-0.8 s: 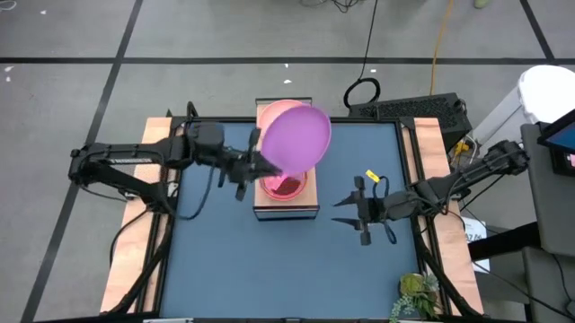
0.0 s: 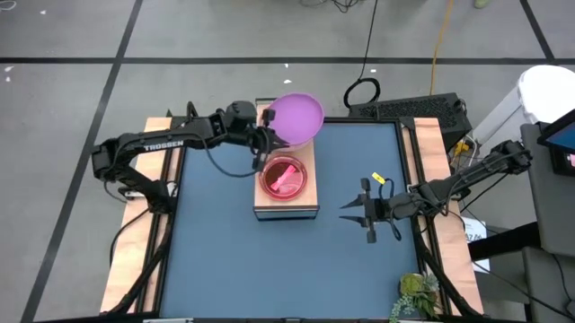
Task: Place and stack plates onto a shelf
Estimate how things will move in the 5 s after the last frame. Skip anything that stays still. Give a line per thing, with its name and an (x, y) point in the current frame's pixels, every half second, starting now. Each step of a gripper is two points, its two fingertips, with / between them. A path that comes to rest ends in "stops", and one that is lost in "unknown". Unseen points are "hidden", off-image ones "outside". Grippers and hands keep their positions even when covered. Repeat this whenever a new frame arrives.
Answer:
robot's left gripper: (289, 145)/(289, 145) (284, 146)/(284, 148) (284, 141)/(283, 148) (278, 164)/(277, 170) (250, 180)/(250, 180) (242, 188)/(242, 188) (239, 192)/(239, 192) (238, 194)/(238, 194) (238, 195)/(238, 195) (237, 194)/(237, 194) (232, 192)/(232, 192)
robot's right gripper: (339, 216)/(339, 209) (339, 216)/(339, 209) (339, 216)/(339, 209) (338, 211)/(338, 209) (342, 206)/(342, 206) (352, 201)/(352, 201) (356, 199)/(356, 199) (358, 200)/(358, 200) (358, 196)/(358, 196) (357, 191)/(357, 191) (356, 189)/(356, 189)

